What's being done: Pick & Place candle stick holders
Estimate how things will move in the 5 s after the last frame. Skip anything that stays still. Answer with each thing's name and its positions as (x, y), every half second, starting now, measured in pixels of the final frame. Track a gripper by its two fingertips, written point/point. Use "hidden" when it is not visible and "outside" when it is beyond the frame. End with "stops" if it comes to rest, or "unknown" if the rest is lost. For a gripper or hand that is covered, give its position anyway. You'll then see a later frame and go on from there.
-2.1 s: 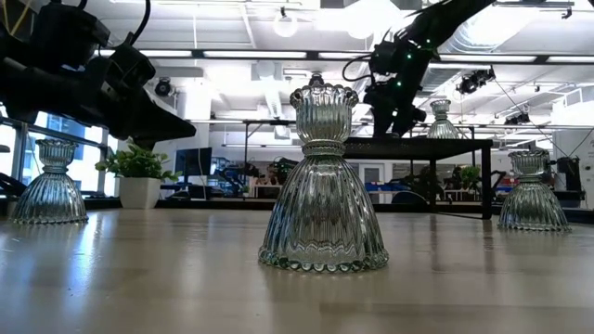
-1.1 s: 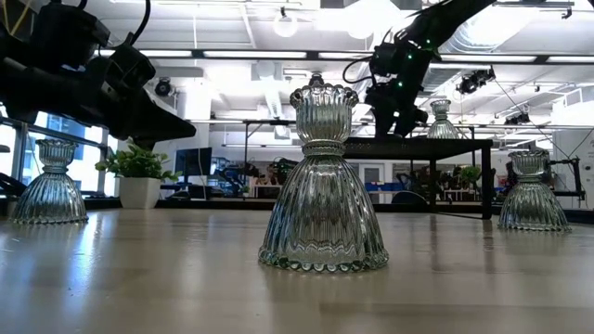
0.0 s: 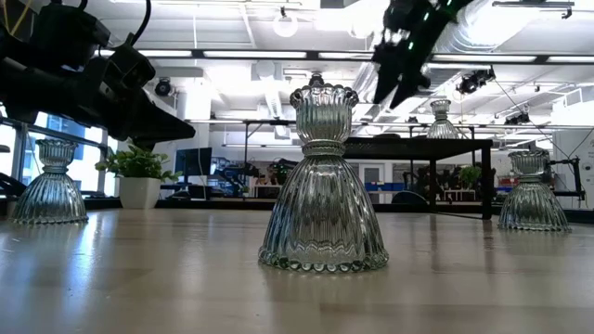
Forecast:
ribbed glass candlestick holder: (533, 192) (533, 192) (533, 192) (533, 192) (533, 192) (533, 192) (507, 151) (432, 97) (400, 105) (403, 122) (403, 122)
robot's right gripper: (374, 105)/(389, 110) (411, 73)/(412, 74) (484, 77)/(484, 77) (505, 113)/(507, 118) (508, 126)/(519, 131) (520, 178)/(529, 179) (520, 168)/(524, 170) (407, 40)/(413, 48) (390, 89)/(397, 93) (394, 109)/(401, 111) (393, 109)/(402, 112)

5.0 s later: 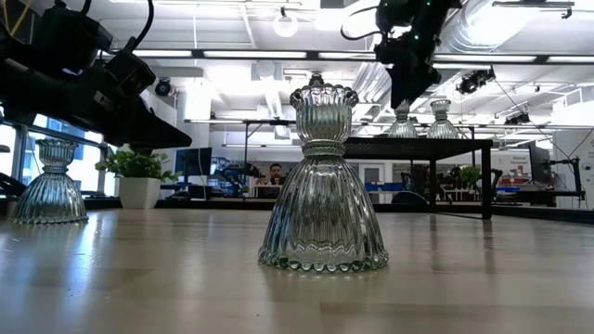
blue patterned candle cup: hidden hidden hidden hidden hidden hidden hidden hidden (170, 104) (247, 190) (249, 212)
robot's left gripper: (190, 142)/(189, 140) (190, 142)/(189, 140) (185, 137)/(183, 135) (82, 68)/(81, 68) outside outside outside outside (221, 127)/(184, 114) (267, 205)/(242, 207) (269, 207)/(238, 209)
robot's right gripper: (393, 109)/(402, 112) (392, 109)/(402, 110) (372, 54)/(377, 58) (374, 27)/(374, 29) (390, 19)/(390, 20) (390, 20)/(390, 20) (390, 20)/(390, 20) (390, 20)/(390, 20) (391, 24)/(391, 24) stops

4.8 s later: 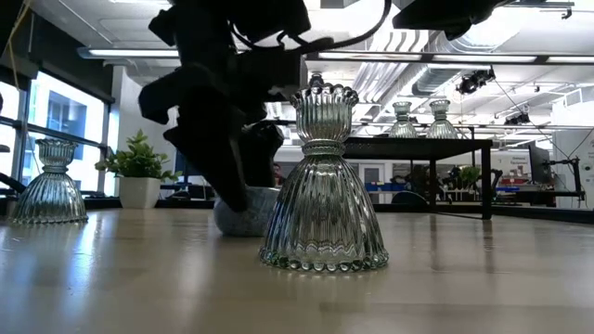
robot's left gripper: (269, 210)/(241, 213) (252, 158)/(214, 153) (228, 91)/(226, 90) (230, 86)/(229, 84) (227, 89)/(227, 87) (227, 90)/(226, 89) stops
robot's right gripper: (391, 25)/(391, 25) (391, 25)/(391, 25) (370, 18)/(370, 18) (305, 66)/(304, 72) (247, 148)/(254, 157) (233, 188)/(240, 190) (236, 180)/(241, 188) (242, 177)/(245, 185) (249, 185)/(256, 186) (237, 166)/(243, 174) (236, 188)/(240, 191)

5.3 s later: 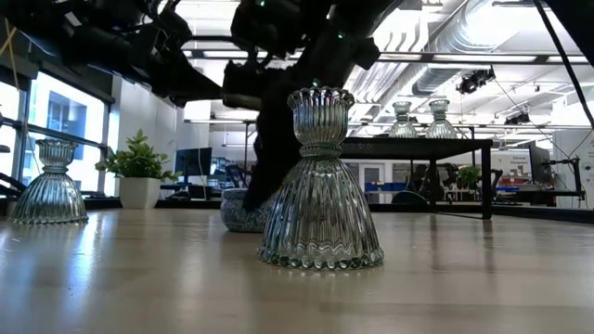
blue patterned candle cup: (251, 211) (252, 194) (266, 89) (334, 101) (342, 119) (351, 137) (356, 140) stops
robot's left gripper: (227, 95)/(226, 93) (226, 94)/(226, 93) (212, 86)/(212, 85) stops
robot's right gripper: (244, 203)/(245, 203) (247, 210)/(246, 208) (259, 90)/(261, 107) (325, 97)/(337, 101) (342, 130)/(354, 134) (341, 138)/(353, 141) (346, 142)/(358, 144) (348, 143)/(361, 145) (350, 144)/(363, 145) (349, 143)/(364, 145) (350, 138)/(364, 138)

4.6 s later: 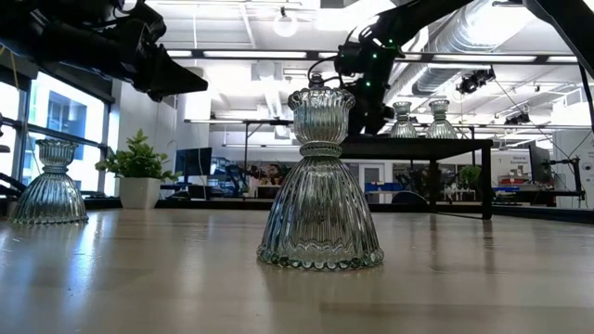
ribbed glass candlestick holder: (320, 184) (320, 184) (320, 184) (320, 184) (320, 184) (317, 179) (312, 172) (350, 52) (363, 109) (363, 124) (364, 124)
robot's right gripper: (350, 144)/(365, 144) (349, 131)/(364, 132) (347, 63)/(353, 68) (365, 19)/(364, 22) outside/(345, 42) (317, 114)/(294, 143) (304, 114)/(294, 128) (341, 22)/(344, 32) (351, 86)/(357, 90) (352, 109)/(358, 111) (353, 109)/(359, 112)

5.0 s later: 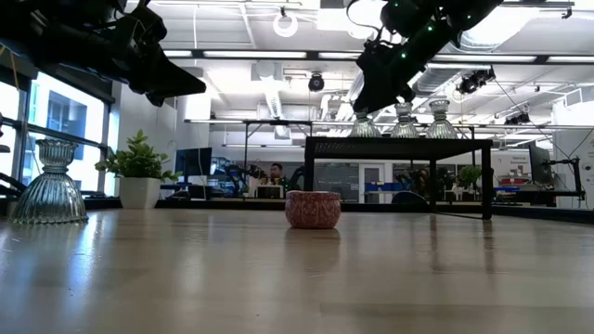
red patterned candle cup: (313, 210) (313, 210) (313, 210) (313, 210) (313, 210) (313, 210) (313, 210) (313, 210) (311, 209) (295, 119) (291, 84)
robot's left gripper: (206, 88)/(206, 86) (206, 88)/(206, 86) (206, 89)/(205, 87) (206, 88)/(205, 86) (226, 86)/(226, 86) (283, 147)/(283, 143) (303, 178)/(316, 172) (313, 202)/(331, 206) (317, 204)/(332, 208) (303, 122)/(311, 111) (290, 86)/(304, 75)
robot's right gripper: (353, 109)/(359, 112) (352, 108)/(362, 112) (353, 107)/(364, 109) (359, 90)/(370, 93) (379, 64)/(380, 66) (395, 65)/(395, 66) stops

